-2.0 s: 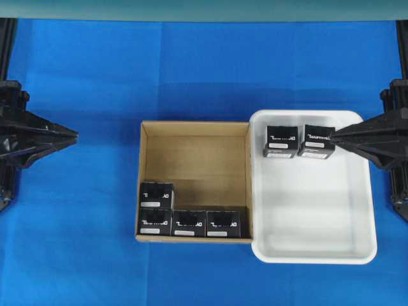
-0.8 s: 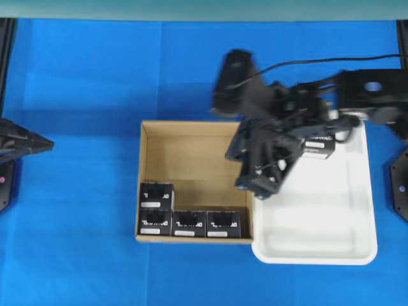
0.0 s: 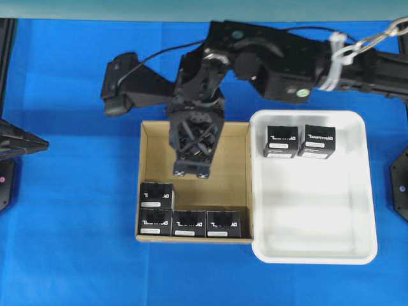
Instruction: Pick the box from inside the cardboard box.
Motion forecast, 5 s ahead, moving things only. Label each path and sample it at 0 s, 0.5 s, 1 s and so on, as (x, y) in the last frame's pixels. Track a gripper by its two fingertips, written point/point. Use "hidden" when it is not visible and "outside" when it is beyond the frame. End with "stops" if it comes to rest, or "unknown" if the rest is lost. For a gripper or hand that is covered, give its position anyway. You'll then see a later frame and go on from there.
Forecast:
small black box with white label: (157, 196) (157, 196) (157, 196) (157, 196) (157, 191) (158, 186) (158, 180) (159, 166) (159, 163) stops
robot's left gripper: (31, 136)/(31, 136) (30, 136)/(30, 136) (30, 137)/(30, 137) (30, 137)/(30, 137) (30, 138)/(30, 138) (30, 138)/(30, 138) (30, 138)/(30, 138) (29, 137)/(29, 137) (29, 137)/(29, 137) (25, 135)/(25, 135) (23, 134)/(23, 134)
robot's right gripper: (181, 155)/(181, 154) (162, 180)/(164, 148) (157, 194)/(162, 153) (149, 210)/(156, 170) (147, 211)/(154, 172) (149, 212)/(155, 173) (150, 196)/(157, 158) (151, 174)/(158, 137) (149, 172)/(156, 135) (147, 155)/(153, 110) (133, 132)/(140, 81)

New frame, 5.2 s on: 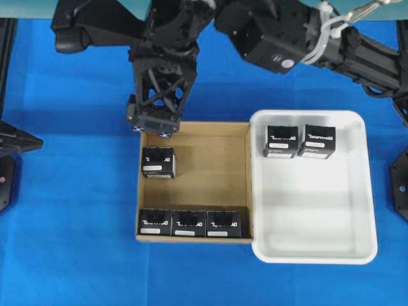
small black box with white label: (159, 163) (159, 163) (159, 163) (159, 163) (161, 157) (166, 144) (171, 131) (215, 111) (269, 127) (281, 148) (282, 168)
robot's right gripper: (135, 131)/(142, 80) (147, 169)/(149, 126) (156, 183)/(158, 143) (154, 182)/(156, 143) (154, 185)/(156, 148) (151, 180)/(152, 156) (162, 150)/(163, 121) (205, 130)/(205, 97) (266, 145)/(267, 113) (292, 180)/(292, 153) (283, 192)/(283, 166)

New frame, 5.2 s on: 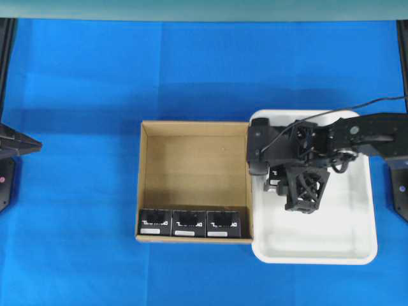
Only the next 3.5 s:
robot's right gripper: (277, 194)/(277, 169) (277, 193)/(276, 169) (275, 193)/(274, 169) (273, 201)/(271, 163) (274, 190)/(272, 146) (291, 173)/(289, 125) (296, 170)/(294, 120) (296, 170)/(295, 121)

